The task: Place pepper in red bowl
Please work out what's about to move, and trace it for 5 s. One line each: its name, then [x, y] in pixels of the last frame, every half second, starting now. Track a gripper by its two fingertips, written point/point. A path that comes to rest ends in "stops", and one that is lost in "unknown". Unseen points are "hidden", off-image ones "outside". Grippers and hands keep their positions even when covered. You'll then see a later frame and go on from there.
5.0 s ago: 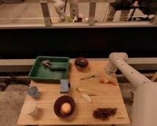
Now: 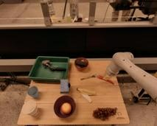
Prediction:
red chili pepper: [105, 79] [105, 78] [105, 77] [105, 76] [104, 78] [103, 83] stops
robot's right gripper: [104, 76]/[104, 75] [103, 77]/[103, 72] [103, 77]/[103, 71] [103, 76]/[103, 69] [102, 71]/[102, 69] [102, 74]/[102, 69] [102, 76]/[103, 67] [102, 77]/[102, 69] [102, 78]/[102, 69] [102, 81]/[103, 68] [103, 82]/[104, 69]

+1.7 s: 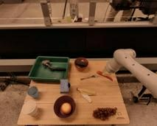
red chili pepper: [105, 76] [103, 80] [103, 83] stops
robot's right gripper: [103, 76]/[103, 69] [103, 70]/[103, 69] [102, 75]/[102, 69] [102, 77]/[102, 67] [102, 77]/[102, 68] [102, 79]/[102, 68] [103, 81]/[103, 68] [103, 82]/[104, 69] [104, 83]/[104, 70] [104, 84]/[104, 71] [103, 86]/[103, 75]

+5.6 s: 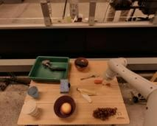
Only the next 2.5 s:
red chili pepper: [102, 83] [102, 80] [102, 77] [101, 75] [100, 73] [99, 71]
robot's right gripper: [103, 82]/[103, 79] [103, 77]/[103, 77] [103, 75]/[103, 74] [102, 74]/[102, 72] [101, 71]/[101, 70] [100, 69]/[100, 68]

